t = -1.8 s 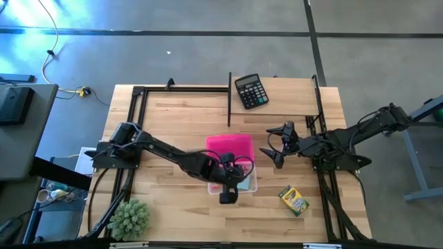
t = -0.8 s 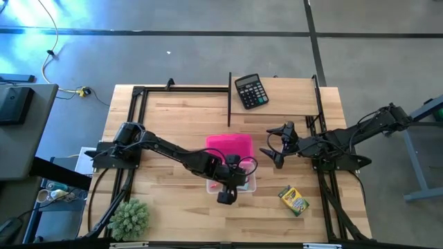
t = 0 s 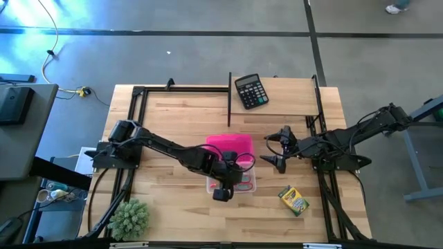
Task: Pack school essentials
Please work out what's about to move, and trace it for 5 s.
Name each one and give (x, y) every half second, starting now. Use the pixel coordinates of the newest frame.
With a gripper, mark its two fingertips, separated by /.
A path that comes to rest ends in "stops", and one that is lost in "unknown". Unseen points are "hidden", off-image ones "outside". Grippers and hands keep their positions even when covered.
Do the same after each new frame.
yellow and green crayon box: (293, 201) (293, 201) (293, 201) (293, 201) (293, 201) (293, 201) (293, 201) (293, 201) (283, 199) (262, 190) (244, 179)
robot's left gripper: (238, 178)/(237, 183) (234, 170)/(234, 175) (231, 167)/(230, 172) (222, 160)/(221, 165) (223, 159)/(222, 164) (223, 159)/(223, 164) (223, 159)/(223, 164) (223, 159)/(223, 164) (219, 149)/(219, 154) (212, 132)/(212, 136) (204, 127)/(205, 130)
robot's right gripper: (260, 156)/(264, 139) (266, 156)/(272, 140) (272, 170)/(281, 158) (280, 186)/(292, 176) (287, 197)/(301, 187) (286, 203)/(300, 193) (286, 206)/(299, 196) (289, 207)/(300, 199) (279, 211)/(288, 202) (252, 191)/(259, 179) (232, 164)/(235, 150)

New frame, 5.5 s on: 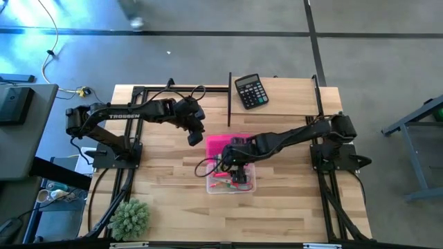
robot's left gripper: (203, 127)/(204, 131) (203, 127)/(204, 131) (203, 127)/(204, 131) (203, 127)/(204, 131) (203, 127)/(204, 131) (200, 129)/(201, 132) (202, 136)/(203, 140) (204, 144)/(206, 147) (203, 140)/(205, 143) (206, 143)/(208, 145) (207, 144)/(209, 146)
robot's right gripper: (229, 173)/(229, 159) (229, 181)/(229, 168) (230, 181)/(230, 168) (228, 182)/(229, 167) (228, 181)/(230, 165) (234, 166)/(234, 150) (244, 149)/(250, 134) (248, 151)/(254, 138) (249, 140)/(259, 132) (248, 141)/(257, 136) (246, 145)/(256, 140)

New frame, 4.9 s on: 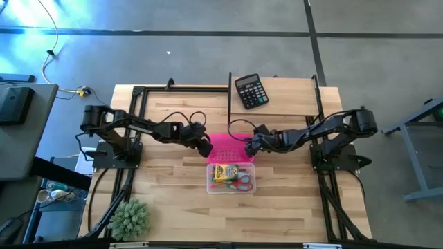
clear pencil box with pink lid: (230, 164) (230, 165) (228, 167) (227, 167) (217, 173) (215, 176) (219, 173) stops
yellow and green crayon box: (226, 173) (225, 173) (221, 174) (220, 174) (206, 176) (203, 177) (209, 175) (211, 173) stops
light blue eraser: (240, 177) (239, 179) (235, 183) (234, 183) (214, 189) (209, 192) (216, 190) (216, 188) (214, 186) stops
red-handled scissors: (236, 183) (235, 184) (230, 187) (228, 187) (209, 192) (203, 195) (210, 193) (211, 191) (208, 189) stops
robot's left gripper: (207, 143)/(210, 145) (209, 144)/(212, 146) (211, 144)/(212, 145) (211, 144)/(212, 145) (213, 147)/(214, 147) (215, 145)/(215, 145) (221, 141)/(221, 141) (222, 138)/(222, 138) (222, 137)/(223, 137) (222, 137)/(224, 140) (223, 139)/(226, 145)
robot's right gripper: (247, 145)/(256, 140) (246, 144)/(252, 141) (247, 143)/(250, 141) (246, 139)/(249, 137) (247, 139)/(250, 137) (247, 150)/(250, 147) (255, 158)/(258, 155) (250, 157)/(253, 154) (246, 157)/(249, 154) stops

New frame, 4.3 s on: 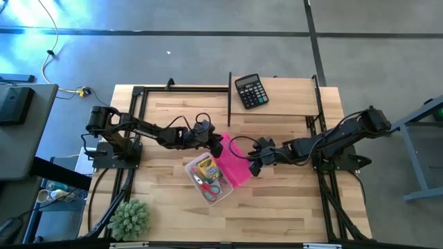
clear pencil box with pink lid: (219, 169) (219, 171) (219, 172) (219, 172) (219, 172) (221, 173) (225, 174) (228, 176) stops
robot's left gripper: (222, 136)/(223, 138) (223, 140)/(225, 144) (218, 137)/(221, 143) (195, 149)/(197, 155) (186, 179)/(187, 186) (193, 186)/(195, 193) (203, 183)/(205, 189) (206, 180)/(208, 186) (205, 181)/(207, 187) (201, 170)/(202, 176) (201, 158)/(204, 165)
robot's right gripper: (245, 158)/(248, 155) (245, 158)/(247, 155) (245, 159)/(247, 155) (241, 158)/(243, 155) (241, 156)/(243, 153) (238, 158)/(240, 154) (235, 163)/(236, 159) (229, 172)/(230, 169) (228, 174)/(229, 170) (223, 178)/(224, 173) (225, 179)/(226, 174)

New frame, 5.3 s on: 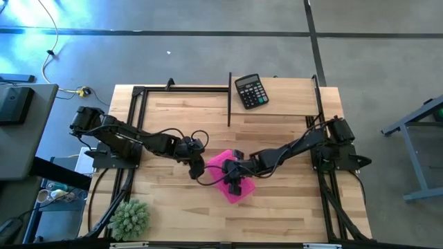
clear pencil box with pink lid: (231, 177) (236, 178) (235, 178) (235, 178) (235, 178) (238, 174) (235, 169) stops
robot's left gripper: (202, 157)/(204, 164) (203, 157)/(205, 164) (221, 153)/(221, 161) (223, 155)/(223, 162) (223, 161)/(223, 168) (221, 167)/(221, 174) (219, 173)/(219, 180) (219, 170)/(220, 176) (220, 170)/(220, 177) (216, 164)/(215, 171) (203, 157)/(201, 165)
robot's right gripper: (225, 179)/(225, 174) (231, 189)/(231, 184) (235, 197)/(235, 192) (238, 197)/(239, 192) (239, 196)/(240, 191) (245, 190)/(246, 185) (245, 177)/(246, 172) (244, 179)/(246, 174) (243, 179)/(245, 174) (239, 170)/(240, 165) (237, 157)/(238, 151)

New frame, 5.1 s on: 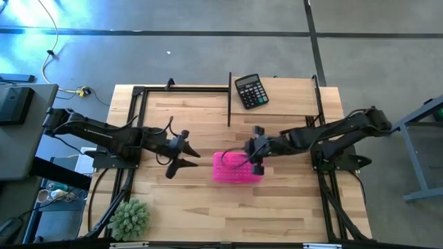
robot's left gripper: (201, 157)/(199, 165) (189, 154)/(186, 161) (183, 152)/(180, 159) (175, 143)/(171, 151) (173, 141)/(171, 148) (176, 142)/(175, 150) stops
robot's right gripper: (240, 156)/(241, 150) (254, 145)/(255, 140) (266, 139)/(267, 134) (273, 139)/(274, 135) (280, 138)/(281, 134) stops

